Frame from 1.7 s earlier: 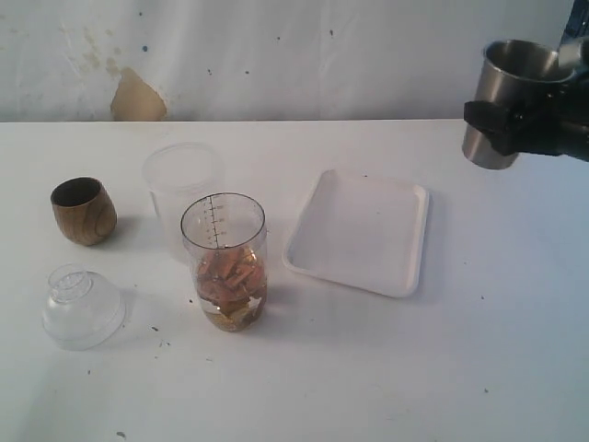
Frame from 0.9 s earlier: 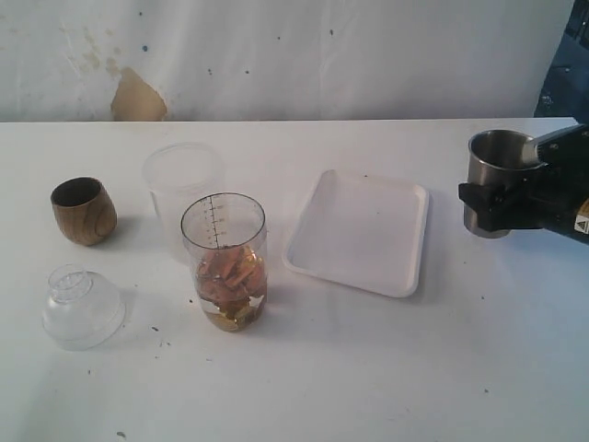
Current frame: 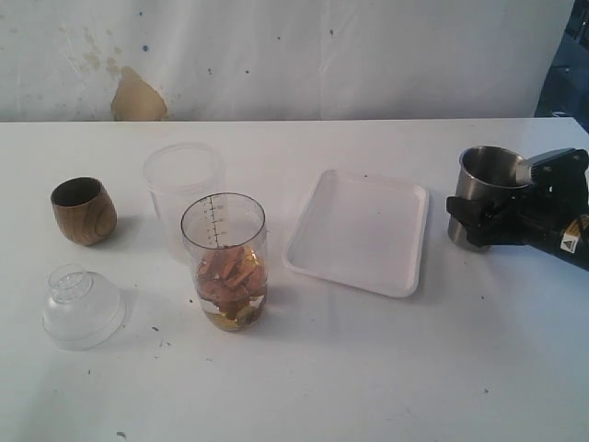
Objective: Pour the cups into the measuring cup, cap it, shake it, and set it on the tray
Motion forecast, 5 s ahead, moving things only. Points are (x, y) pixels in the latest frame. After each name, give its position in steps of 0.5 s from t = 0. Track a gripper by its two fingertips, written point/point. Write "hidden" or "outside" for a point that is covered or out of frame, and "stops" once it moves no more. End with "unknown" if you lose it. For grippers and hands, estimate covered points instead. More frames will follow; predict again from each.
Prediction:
robot's right gripper: (440, 201)/(481, 186) (433, 207)/(487, 184) (441, 177)/(499, 151) (458, 122)/(523, 101) outside outside (583, 15)/(583, 15) (579, 16)/(579, 16) outside stops

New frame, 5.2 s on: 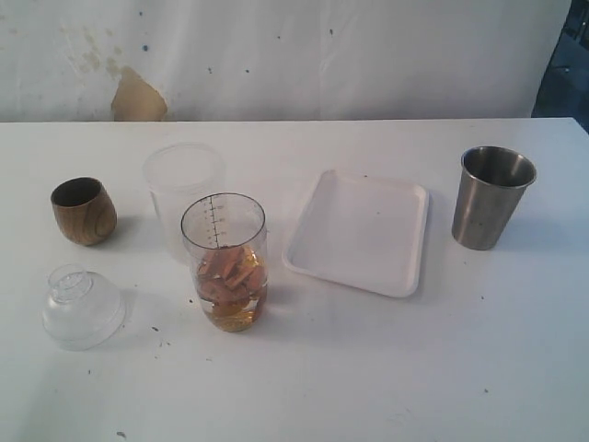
clear domed lid: (83, 308) (83, 308) (83, 308) (83, 308) (83, 308) (83, 308) (83, 308) (83, 308) (85, 306) (62, 270) (115, 181)
robot's left gripper: outside outside outside outside outside outside (17, 315)/(17, 315) (39, 315)/(92, 321) (52, 329)/(87, 333) (27, 304)/(64, 309) (91, 185)/(130, 193)

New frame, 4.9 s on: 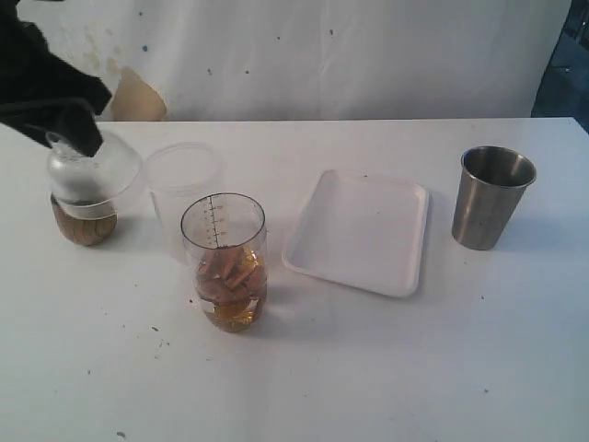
clear domed lid: (94, 175) (200, 204) (218, 209) (227, 208) (237, 207) (246, 205) stops
clear graduated measuring cup: (226, 262) (226, 262) (227, 262) (236, 263) (244, 263) (253, 263) stops
robot's left gripper: (64, 193)/(104, 200) (162, 226)/(199, 239) (180, 229)/(216, 241) (204, 232)/(238, 244) (214, 190)/(265, 205) (250, 213)/(250, 213) (249, 204)/(249, 204) (242, 193)/(242, 193) (245, 205)/(245, 205) (233, 205)/(233, 205) (254, 208)/(255, 208)

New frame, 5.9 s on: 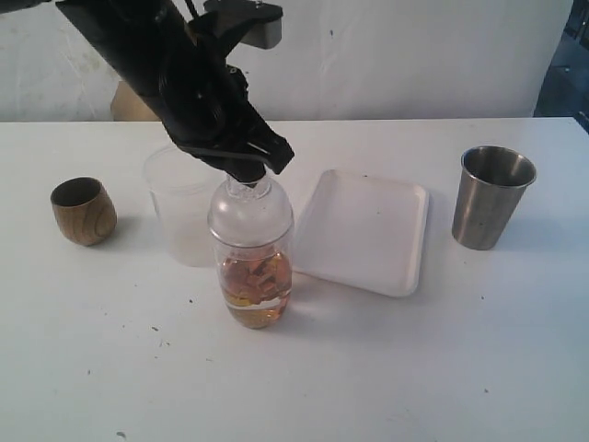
clear domed lid: (250, 206) (251, 206) (252, 206) (252, 206) (252, 206) (252, 206) (252, 206) (252, 206) (251, 191) (232, 125) (213, 59)
clear graduated measuring cup: (253, 263) (255, 265) (255, 265) (255, 265) (255, 265) (255, 265) (255, 265) (255, 265) (254, 255) (241, 203) (228, 150)
robot's left gripper: (251, 233)/(251, 233) (254, 194)/(254, 194) (264, 218)/(264, 218) (256, 164)/(257, 164) (176, 226)/(250, 274) (175, 291)/(246, 329) (197, 282)/(265, 318) (222, 274)/(287, 311) (226, 278)/(282, 307) (197, 161)/(263, 179) (188, 164)/(250, 184)

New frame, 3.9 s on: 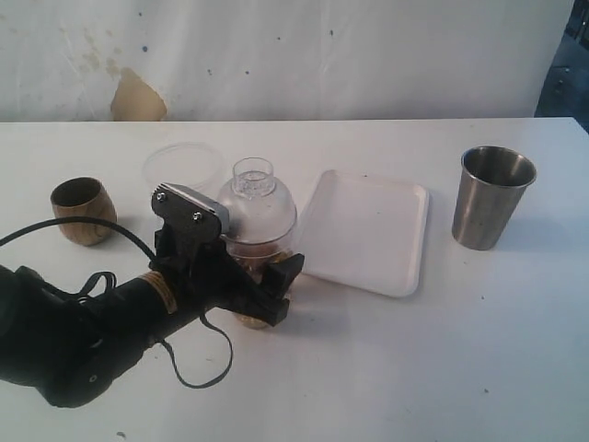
clear domed lid: (255, 204) (236, 138) (217, 72) (182, 44) (137, 41) (109, 31) (52, 19) hidden hidden (83, 33) (115, 77)
clear graduated measuring cup: (257, 265) (244, 213) (231, 161) (199, 139) (154, 138) (129, 130) (76, 122) (39, 99) (18, 79) (39, 81) (48, 85)
robot's left gripper: (226, 278)/(282, 306) (217, 189)/(282, 213) (176, 180)/(239, 197) (158, 163)/(220, 188) (129, 151)/(193, 168) (97, 142)/(165, 158) (46, 129)/(121, 141) outside/(74, 124) outside/(51, 125) (39, 91)/(83, 145) (72, 109)/(92, 171)

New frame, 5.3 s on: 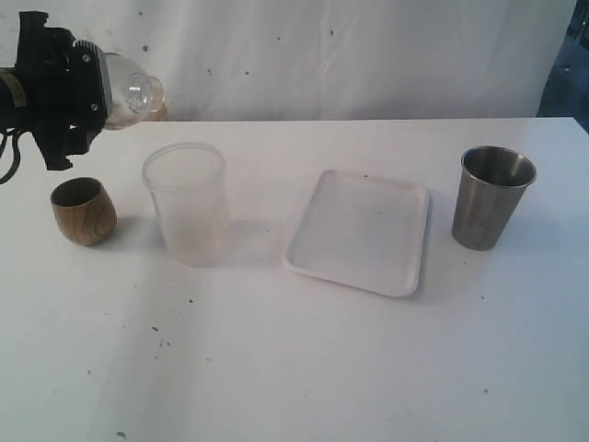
clear domed lid: (122, 90) (125, 97) (126, 96) (124, 86) (123, 76) (119, 56) (115, 37) (110, 20) (105, 3) hidden hidden
clear graduated measuring cup: (51, 86) (52, 86) (51, 77) (47, 59) (45, 44) (41, 25) (39, 16) hidden hidden hidden hidden
robot's left gripper: (78, 106)/(86, 170) (88, 106)/(83, 170) (91, 106)/(81, 169) (97, 92)/(83, 153) (97, 84)/(84, 146) (93, 62)/(85, 126) (87, 27)/(79, 93) (82, 12)/(66, 78) outside/(53, 41) outside/(48, 11) outside/(25, 7)

